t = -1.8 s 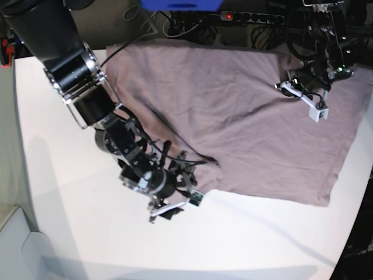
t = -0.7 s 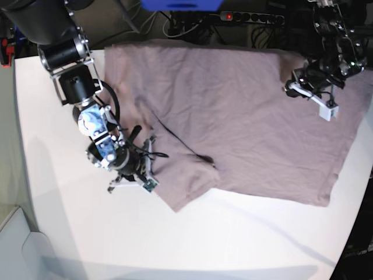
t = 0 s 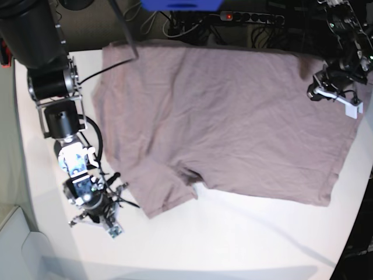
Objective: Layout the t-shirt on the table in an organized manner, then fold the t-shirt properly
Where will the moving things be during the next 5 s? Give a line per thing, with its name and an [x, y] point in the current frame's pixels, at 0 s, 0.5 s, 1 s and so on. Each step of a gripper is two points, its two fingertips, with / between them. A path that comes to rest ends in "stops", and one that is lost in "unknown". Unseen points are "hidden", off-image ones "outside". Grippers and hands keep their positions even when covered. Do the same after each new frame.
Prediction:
mauve t-shirt: [226, 120] [224, 120] [224, 120] [214, 126] [199, 131] [196, 132] [201, 133] [206, 134] [206, 135] [206, 137] [205, 140]
robot's left gripper: [312, 98]/[311, 98] [326, 116]/[326, 116] [336, 123]/[336, 123] [335, 115]/[335, 115] [332, 118]/[332, 118] [324, 92]/[324, 93] [321, 119]/[321, 119] [329, 148]/[329, 148] [329, 157]/[329, 157] [337, 103]/[337, 103] [325, 86]/[324, 86]
robot's right gripper: [111, 217]/[110, 218] [108, 178]/[107, 179] [117, 105]/[116, 106] [107, 142]/[106, 143] [92, 174]/[91, 174] [87, 189]/[86, 189] [93, 192]/[93, 192] [97, 157]/[97, 157] [95, 142]/[94, 142] [103, 149]/[102, 150] [97, 175]/[97, 175]

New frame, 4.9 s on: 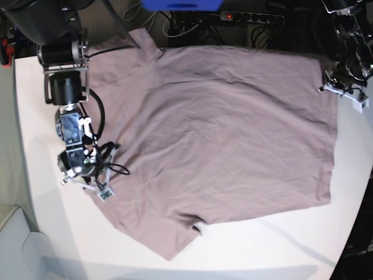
mauve t-shirt: [205, 139] [206, 142] [206, 144] [207, 146] [203, 152] [188, 162] [181, 162] [181, 161] [182, 160] [191, 159] [191, 159]
robot's left gripper: [325, 86]/[325, 86] [330, 100]/[330, 100] [329, 135]/[329, 135] [334, 115]/[334, 115] [331, 88]/[331, 88] [324, 89]/[324, 89] [294, 100]/[294, 101] [282, 116]/[282, 116] [308, 146]/[308, 146] [331, 158]/[331, 158] [325, 139]/[325, 139]
robot's right gripper: [101, 169]/[101, 169] [87, 183]/[87, 183] [103, 133]/[102, 134] [108, 134]/[107, 134] [96, 159]/[96, 159] [63, 164]/[62, 164] [54, 161]/[54, 162] [53, 171]/[52, 171] [59, 158]/[58, 158] [64, 148]/[63, 148] [81, 130]/[81, 130]

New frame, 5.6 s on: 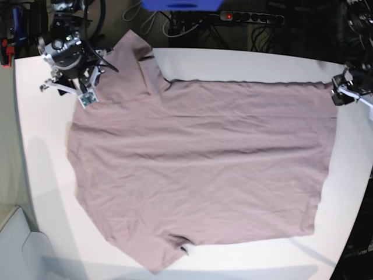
mauve t-shirt: [191, 159] [191, 159] [191, 159] [191, 159] [191, 159] [191, 159] [191, 159] [191, 159] [189, 156] [183, 154] [177, 152]
robot's left gripper: [351, 96]/[335, 102] [358, 79]/[337, 86] [348, 89]/[334, 93] [339, 94]/[326, 96] [327, 97]/[326, 97] [324, 98]/[323, 98] [324, 98]/[323, 98] [324, 98]/[323, 98] [320, 98]/[319, 98] [302, 98]/[302, 98] [281, 103]/[280, 103]
robot's right gripper: [97, 83]/[82, 91] [82, 75]/[64, 82] [82, 73]/[64, 80] [85, 71]/[67, 79] [100, 64]/[81, 71] [107, 71]/[87, 77] [109, 71]/[88, 78] [112, 69]/[101, 72] [95, 73]/[94, 73] [76, 75]/[75, 75] [59, 77]/[59, 77]

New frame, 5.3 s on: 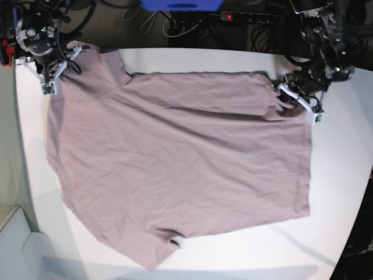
mauve t-shirt: [173, 151] [176, 151] [179, 152] [180, 155] [181, 165] [182, 171] [183, 174] [184, 177] stops
robot's left gripper: [283, 95]/[282, 95] [312, 86]/[311, 86] [326, 93]/[325, 93] [334, 117]/[334, 117] [323, 122]/[323, 123] [322, 129]/[321, 129] [323, 143]/[323, 143] [324, 150]/[323, 150] [323, 155]/[322, 156] [323, 154]/[322, 155] [332, 140]/[312, 153]
robot's right gripper: [60, 74]/[59, 74] [67, 77]/[66, 77] [78, 83]/[77, 83] [79, 99]/[78, 99] [75, 121]/[74, 122] [74, 138]/[73, 138] [76, 149]/[75, 149] [87, 159]/[86, 160] [83, 160]/[82, 160] [84, 163]/[83, 163] [83, 157]/[65, 162]

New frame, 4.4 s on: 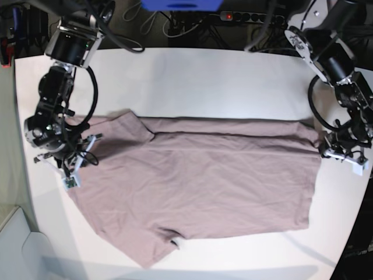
robot's left gripper: [323, 155]/[322, 155] [331, 142]/[312, 154] [334, 122]/[313, 135] [341, 117]/[320, 130] [328, 130]/[305, 140] [320, 133]/[314, 136] [317, 135]/[316, 135] stops
robot's right gripper: [84, 163]/[83, 163] [88, 154]/[70, 160] [72, 135]/[54, 141] [70, 130]/[51, 135] [71, 123]/[53, 128] [66, 124]/[48, 128] [64, 122]/[45, 126] [67, 121]/[45, 126] [75, 126]/[54, 130] [68, 129]/[62, 130] [68, 123]/[67, 123]

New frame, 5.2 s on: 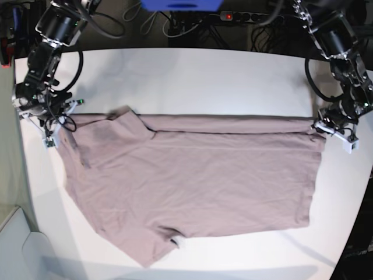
mauve t-shirt: [184, 177] [186, 178] [188, 182] [188, 180] [188, 170] [184, 157] [179, 142] [176, 131] [182, 126] stops
robot's left gripper: [318, 130]/[318, 130] [328, 140]/[327, 140] [328, 155]/[328, 155] [329, 146]/[329, 146] [324, 125]/[323, 126] [323, 105]/[322, 105] [315, 86]/[314, 86] [312, 74]/[312, 74] [320, 72]/[319, 72] [320, 73]/[319, 74] [327, 73]/[312, 77]
robot's right gripper: [65, 121]/[64, 121] [56, 143]/[55, 143] [62, 167]/[61, 167] [65, 151]/[64, 151] [68, 125]/[67, 126] [55, 101]/[54, 101] [52, 81]/[51, 82] [46, 72]/[45, 73] [54, 64]/[53, 65] [59, 61]/[46, 66] [53, 63]/[41, 68]

